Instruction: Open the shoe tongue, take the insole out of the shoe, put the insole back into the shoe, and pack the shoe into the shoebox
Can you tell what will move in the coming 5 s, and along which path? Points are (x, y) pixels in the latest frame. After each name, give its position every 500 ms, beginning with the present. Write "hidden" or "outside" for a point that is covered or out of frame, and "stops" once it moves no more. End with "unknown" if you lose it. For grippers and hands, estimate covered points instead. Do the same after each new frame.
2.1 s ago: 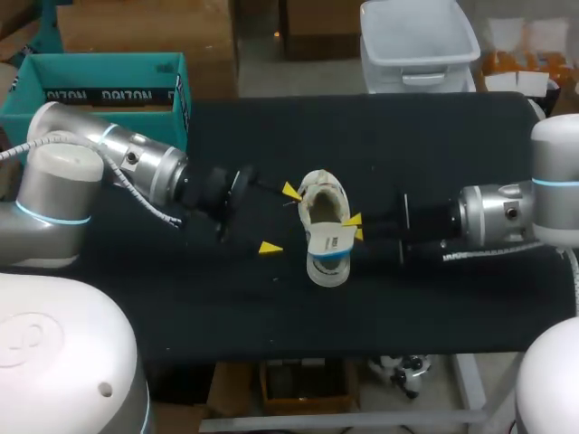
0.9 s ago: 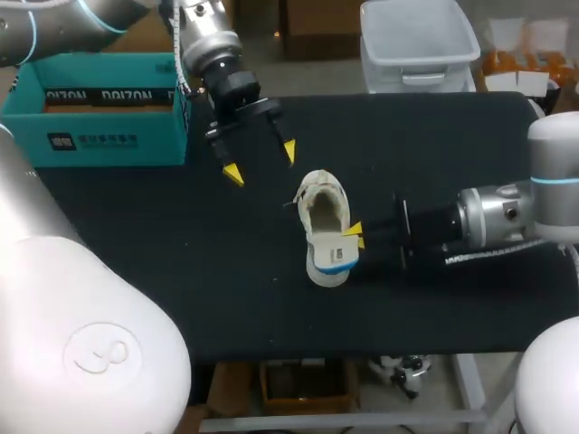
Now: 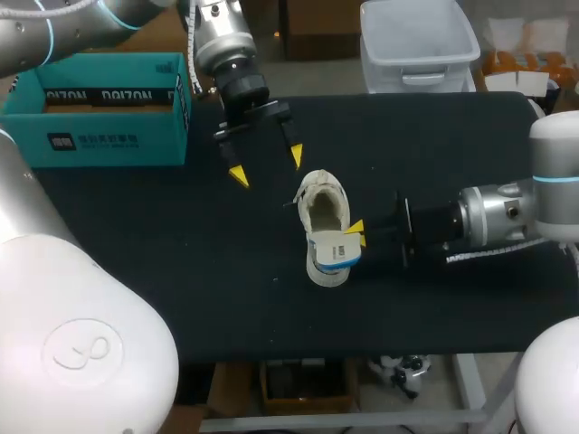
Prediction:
robot's left gripper: (272, 168) (271, 196) (269, 201) (285, 225) (291, 233) (302, 235) (304, 232) (300, 231) (312, 228) stops

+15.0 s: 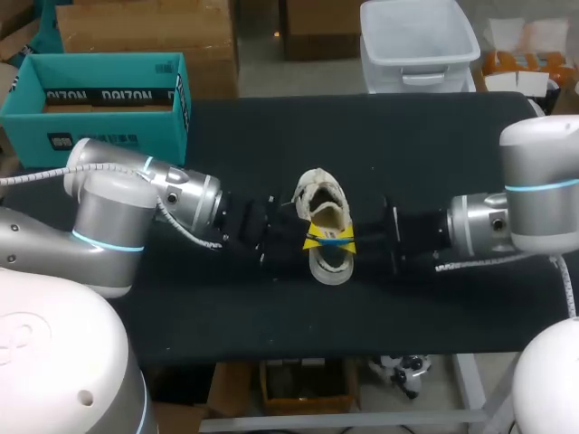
robot's left gripper: (318, 236) (320, 233) (318, 233) (321, 235) (322, 235) (315, 232) (288, 207) (268, 187) (266, 183) (255, 179) (250, 187)
robot's right gripper: (344, 244) (345, 239) (340, 237) (341, 237) (347, 241) (345, 245) (341, 255) (337, 253) (338, 243) (334, 247) (332, 257)

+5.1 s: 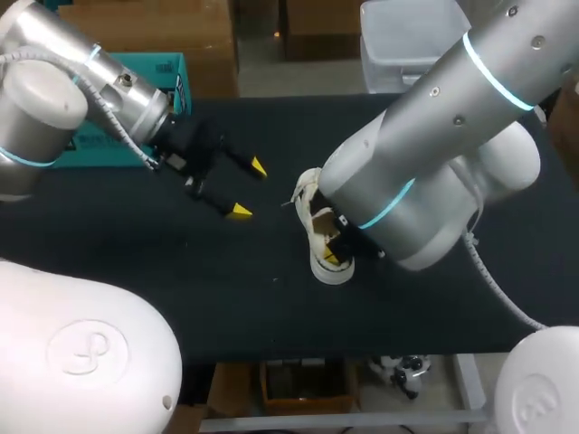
robot's left gripper: (251, 189) (261, 201) (255, 225) (253, 235) (258, 234) (266, 231) (274, 238) (288, 237) (303, 219) (312, 215) (313, 214)
robot's right gripper: (333, 257) (347, 250) (377, 232) (402, 210) (405, 205) (403, 199) (408, 194) (416, 190) (427, 188) (440, 189) (446, 191)

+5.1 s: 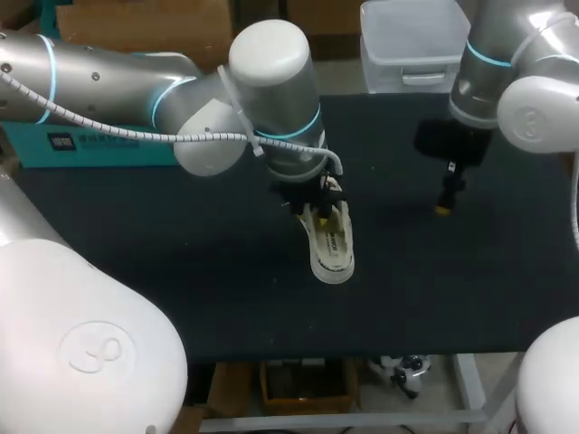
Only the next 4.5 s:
canvas sneaker: (325, 225) (324, 224) (315, 208) (304, 189) (284, 165) (236, 132) (192, 104) (164, 91) (140, 81) (115, 71)
white insole with blue underside: (327, 230) (326, 229) (316, 213) (304, 194) (283, 170) (234, 138) (191, 111) (163, 98) (138, 88) (114, 78)
robot's left gripper: (313, 214) (309, 212) (303, 201) (303, 184) (275, 144) (221, 103) (180, 79) (140, 50) (108, 28) (96, 36)
robot's right gripper: (447, 191) (448, 194) (434, 190) (436, 185) stops

